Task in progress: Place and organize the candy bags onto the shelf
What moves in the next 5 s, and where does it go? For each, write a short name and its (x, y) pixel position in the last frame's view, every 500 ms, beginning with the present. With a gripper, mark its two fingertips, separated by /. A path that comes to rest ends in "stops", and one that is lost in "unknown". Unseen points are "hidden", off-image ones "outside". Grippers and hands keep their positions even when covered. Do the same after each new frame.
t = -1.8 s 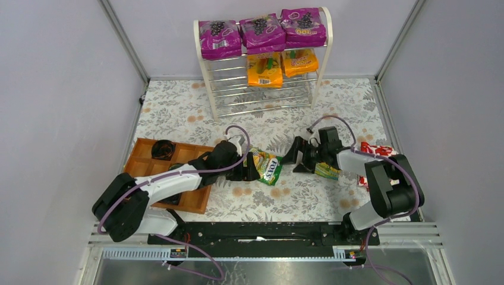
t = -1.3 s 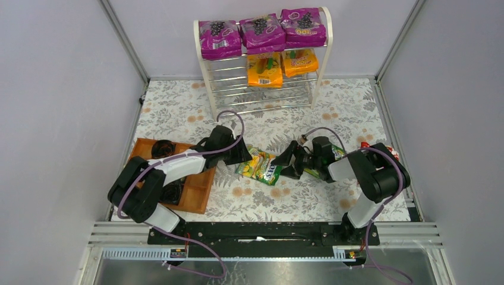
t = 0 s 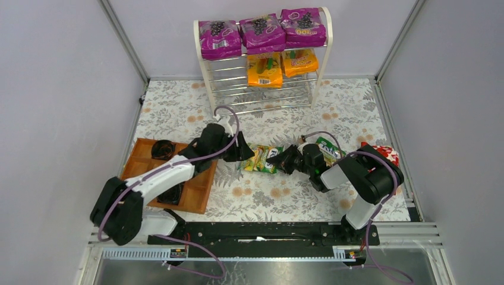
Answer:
green and yellow candy bag: (262, 159) (275, 130) (286, 102) (294, 91) stops
green and yellow candy bag: (324, 158) (322, 160) (322, 161) (322, 161) (322, 161) (322, 161) (322, 161) (322, 161) (319, 157) (314, 155) (313, 154)
robot's left gripper: (244, 154)/(254, 153) (228, 124)/(244, 127) (227, 134)/(244, 141) (227, 138)/(246, 146) (224, 137)/(245, 146) (225, 138)/(245, 146) (223, 137)/(244, 145) (221, 135)/(242, 143) (221, 135)/(242, 143) (222, 136)/(243, 144) (227, 139)/(248, 149)
robot's right gripper: (267, 160)/(268, 161) (279, 132)/(280, 133) (287, 101)/(288, 102) (292, 87)/(293, 88) (296, 89)/(296, 90) (296, 98)/(297, 103) (289, 105)/(302, 117) (318, 148)/(337, 159) (302, 164)/(320, 174) (281, 144)/(299, 150) (323, 148)/(336, 161)

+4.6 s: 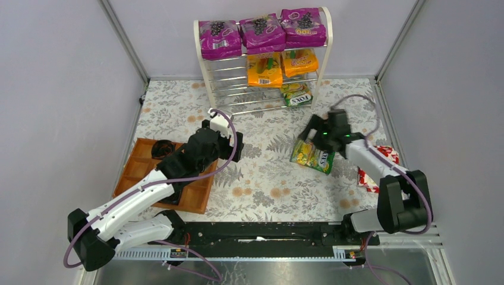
green and yellow candy bag: (313, 154) (313, 154) (311, 154) (307, 153) (306, 153) (304, 154) (304, 158) (302, 159) (301, 158) (299, 150) (281, 131)
robot's left gripper: (222, 136)/(243, 144) (229, 141)/(250, 150) (252, 162)/(269, 168) (274, 165)/(286, 166) (278, 153)/(290, 152) (286, 158)/(294, 156) (286, 161)/(293, 159) (285, 162)/(292, 160) (273, 160)/(283, 158) (249, 123)/(266, 129) (207, 123)/(231, 126)
robot's right gripper: (299, 138)/(316, 147) (325, 148)/(337, 162) (323, 143)/(333, 156) (317, 143)/(322, 154) (316, 143)/(321, 155) (310, 144)/(314, 155) (304, 149)/(307, 161) (303, 155)/(304, 161) (302, 157)/(303, 159) (302, 147)/(303, 150) (280, 127)/(281, 129)

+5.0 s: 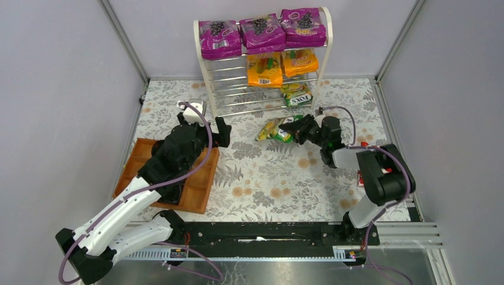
green and yellow candy bag: (279, 129) (272, 104) (272, 91) (272, 92) (271, 95) stops
robot's left gripper: (206, 123)/(230, 125) (207, 122)/(232, 126) (210, 123)/(234, 127) (211, 123)/(236, 128) (211, 123)/(236, 128) (212, 124)/(236, 128) (212, 124)/(236, 128) (212, 124)/(237, 129) (208, 123)/(233, 127) (195, 104)/(223, 106) (155, 71)/(190, 76)
robot's right gripper: (280, 126)/(280, 128) (272, 98)/(272, 100) (272, 85)/(272, 87) (274, 88)/(275, 90) (272, 96)/(273, 98) (268, 95)/(270, 103) (266, 103)/(267, 107) (263, 101)/(263, 103) (268, 119)/(276, 130) (301, 113)/(321, 115) (355, 106)/(386, 102)

